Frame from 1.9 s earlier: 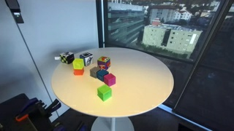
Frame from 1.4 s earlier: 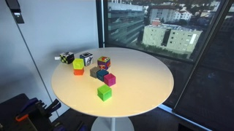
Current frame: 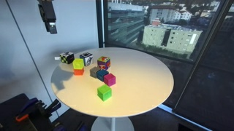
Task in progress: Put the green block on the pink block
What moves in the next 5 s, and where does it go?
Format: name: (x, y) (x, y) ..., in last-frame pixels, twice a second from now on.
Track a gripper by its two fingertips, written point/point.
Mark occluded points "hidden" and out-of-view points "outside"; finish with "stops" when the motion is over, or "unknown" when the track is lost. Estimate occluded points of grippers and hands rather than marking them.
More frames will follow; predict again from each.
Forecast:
gripper: (53, 34)/(50, 33) (67, 45)/(62, 42) (70, 50)/(65, 45) (70, 51)/(65, 46) (76, 56)/(71, 49) (89, 65)/(83, 57) (99, 80)/(91, 71) (104, 94)/(96, 85) (105, 95)/(98, 87) (106, 92)/(98, 85) (107, 94)/(99, 86)

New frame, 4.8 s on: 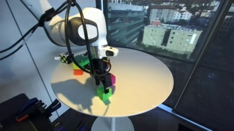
green block: (105, 92) (105, 92) (105, 93) (105, 92) (104, 89) (103, 82) (104, 76) (106, 73) (107, 72) stops
gripper: (107, 93)/(99, 86) (107, 95)/(99, 87) (107, 97)/(100, 89) (106, 96)/(101, 91) (104, 92)/(100, 87) (103, 85)/(98, 80) (103, 78)/(99, 73) (105, 74)/(102, 70) stops

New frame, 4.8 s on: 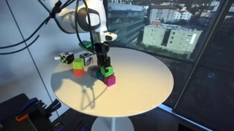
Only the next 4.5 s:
gripper: (107, 72)/(103, 69) (107, 72)/(103, 69) (107, 71)/(102, 66) (104, 68)/(98, 62) (95, 65)/(89, 60) (80, 57)/(75, 52) (64, 42)/(59, 39) (55, 27)/(49, 25) (53, 17)/(44, 16) (54, 19)/(45, 17)

